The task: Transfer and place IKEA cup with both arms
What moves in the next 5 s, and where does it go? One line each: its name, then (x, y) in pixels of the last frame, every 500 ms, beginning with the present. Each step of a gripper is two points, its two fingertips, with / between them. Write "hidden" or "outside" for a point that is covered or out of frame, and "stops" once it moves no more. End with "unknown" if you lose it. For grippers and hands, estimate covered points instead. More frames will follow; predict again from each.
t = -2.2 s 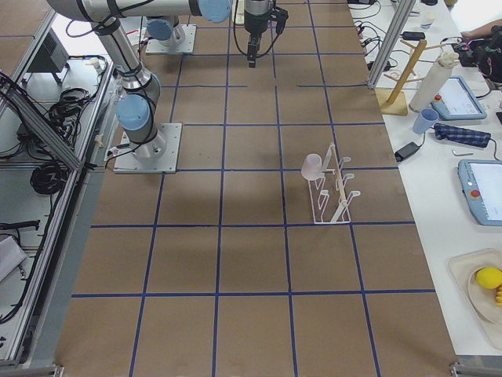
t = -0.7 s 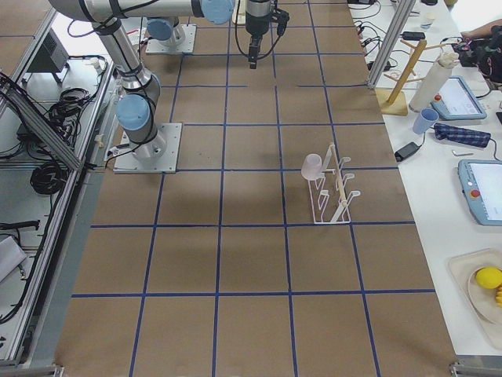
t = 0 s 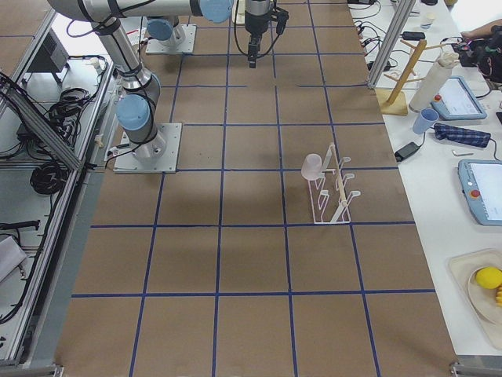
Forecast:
robot's right gripper: (257, 52)/(253, 68) (259, 50)/(254, 66) (260, 51)/(256, 67) (261, 54)/(257, 70) (265, 66)/(260, 82) (275, 85)/(275, 103) (287, 110)/(290, 129) (293, 130)/(299, 150) (300, 142)/(307, 162) (305, 148)/(312, 168) (308, 151)/(315, 171)

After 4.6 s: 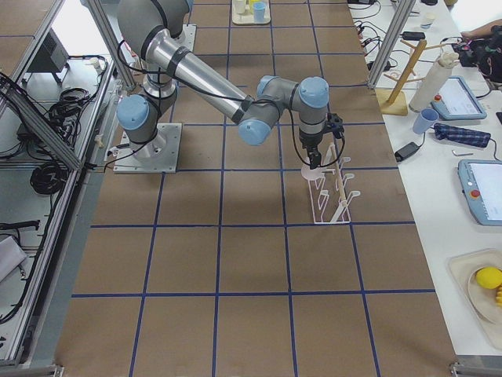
pale pink cup: (312, 167) (312, 167) (312, 167) (312, 167) (312, 167) (312, 166) (311, 166) (312, 165) (313, 163) (314, 160) (311, 145)
robot's right gripper: (307, 150)/(314, 169) (308, 152)/(315, 171) (307, 153)/(314, 172) (308, 154)/(314, 172) (309, 153)/(315, 171) (309, 154)/(315, 171) (309, 156)/(314, 171) (310, 156)/(315, 170) (311, 154)/(316, 168) (312, 151)/(318, 164) (308, 141)/(313, 154)

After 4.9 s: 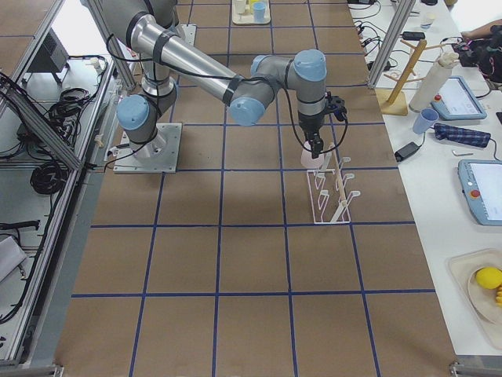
pale pink cup: (313, 156) (306, 115) (299, 77) hidden hidden hidden (279, 4) (275, 2) stops
robot's left gripper: outside outside (266, 2)/outside (269, 2)/outside outside outside outside outside outside stops
robot's right gripper: (309, 144)/(315, 157) (303, 120)/(309, 134) (296, 66)/(302, 81) (284, 14)/(286, 32) outside/(279, 17) outside/(279, 13) outside/(277, 13) outside/(274, 11) outside/(272, 8) outside/(272, 10) outside/(274, 14)

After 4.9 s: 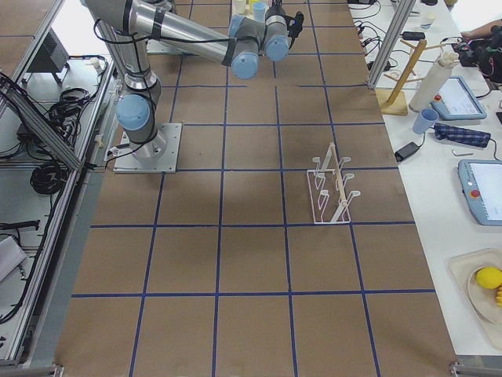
robot's left gripper: outside outside outside outside outside (241, 4)/(241, 5) (243, 6)/(243, 6) (243, 7)/(243, 8) (244, 5)/(243, 9) outside/(245, 2) outside
robot's right gripper: outside/(273, 13) (293, 2)/(286, 24) (293, 28)/(283, 52) (277, 47)/(268, 68) (262, 54)/(257, 70) (257, 52)/(252, 67) (258, 56)/(253, 72) (258, 55)/(252, 71) stops

